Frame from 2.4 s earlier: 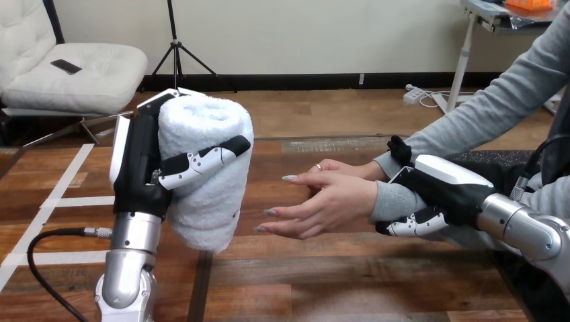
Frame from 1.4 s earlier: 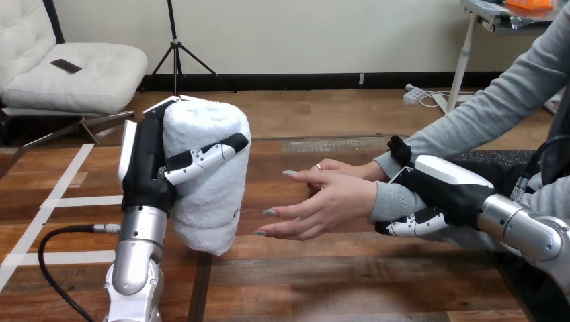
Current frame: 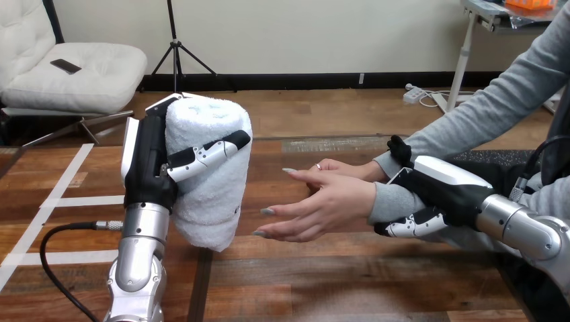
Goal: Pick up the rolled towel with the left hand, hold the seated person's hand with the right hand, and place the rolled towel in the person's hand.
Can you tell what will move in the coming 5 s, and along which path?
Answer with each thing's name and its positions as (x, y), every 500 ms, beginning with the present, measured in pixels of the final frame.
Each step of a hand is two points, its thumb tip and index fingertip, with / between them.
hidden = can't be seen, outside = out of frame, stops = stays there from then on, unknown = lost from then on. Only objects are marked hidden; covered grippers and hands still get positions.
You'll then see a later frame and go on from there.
rolled white towel: (208, 173) (208, 172) (207, 172) (208, 171) (208, 171) (209, 171) (212, 171) (216, 171) (226, 167) (235, 163) (243, 159)
left robot hand: (247, 137)/(220, 108) (246, 137)/(220, 107) (245, 135)/(218, 107) (246, 135)/(219, 106) (247, 134)/(220, 106) (247, 134)/(221, 106) (251, 134)/(224, 106) (255, 134)/(228, 106) (263, 129)/(237, 102) (272, 124)/(246, 98) (279, 118)/(253, 94)
right robot hand: (375, 229)/(387, 190) (373, 230)/(385, 191) (368, 229)/(380, 191) (359, 224)/(372, 187) (352, 224)/(366, 187) (345, 224)/(361, 187) (341, 223)/(358, 186) stops
human hand on the left: (284, 170)/(262, 211) (281, 170)/(259, 211) (277, 168)/(253, 208) (270, 159)/(243, 200) (264, 157)/(236, 200) (256, 159)/(228, 202) (254, 158)/(224, 200) (253, 156)/(221, 197) (260, 155)/(224, 194) (266, 154)/(227, 190) (272, 153)/(229, 187)

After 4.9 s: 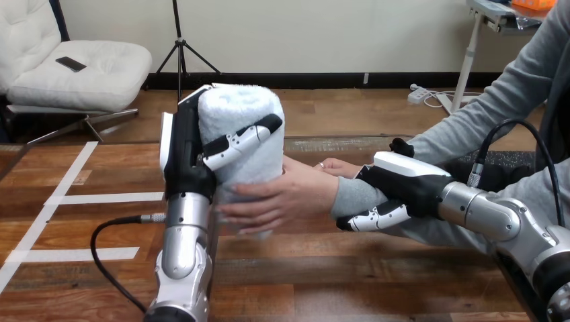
rolled white towel: (242, 160) (246, 153) (247, 155) (249, 157) (252, 157) (254, 157) (257, 159) (262, 152) stops
left robot hand: (279, 119)/(253, 95) (282, 113)/(256, 88) (283, 115)/(256, 90) (286, 116)/(259, 92) (289, 116)/(262, 92) (290, 117)/(264, 92) (292, 119)/(267, 92) (293, 114)/(266, 76) (275, 96)/(257, 56) (251, 86)/(246, 46) (236, 96)/(230, 51)
human hand on the left: (272, 153)/(230, 188) (274, 151)/(226, 185) (275, 151)/(224, 184) (277, 152)/(228, 184) (279, 153)/(233, 184) (280, 153)/(235, 184) (282, 154)/(237, 185) (285, 149)/(240, 179) stops

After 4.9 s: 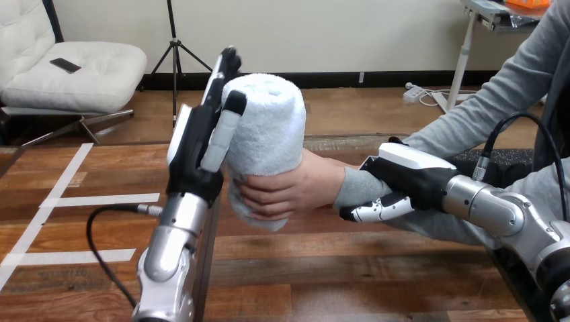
rolled white towel: (264, 151) (266, 150) (267, 149) (270, 154) (272, 158) (275, 162) (279, 165) (285, 170) (289, 174) (293, 176) (297, 178)
left robot hand: (238, 93)/(232, 49) (230, 107)/(222, 60) (228, 110)/(217, 60) (211, 137)/(205, 80) (194, 164)/(192, 99) (181, 188)/(182, 117) (181, 203)/(182, 131) (178, 202)/(183, 125) (173, 196)/(182, 113) (176, 197)/(186, 112) (176, 201)/(187, 113)
right robot hand: (341, 213)/(356, 178) (340, 211)/(355, 174) (332, 208)/(345, 165) (339, 200)/(342, 158) (346, 192)/(340, 151) (354, 184)/(341, 143) (372, 180)/(355, 136) (394, 173)/(363, 120) (420, 178)/(368, 110) (441, 183)/(368, 118) (451, 192)/(370, 125)
human hand on the left: (286, 149)/(240, 178) (288, 148)/(241, 175) (289, 147)/(244, 176) (291, 151)/(248, 180) (293, 154)/(251, 183) (296, 158)/(255, 186) (299, 160)/(258, 189) (304, 166)/(264, 192) (309, 170)/(269, 197) (313, 173)/(272, 200) (316, 175)/(275, 201)
human hand on the right: (313, 174)/(311, 189) (313, 174)/(311, 189) outside outside outside (318, 166)/(313, 188) stops

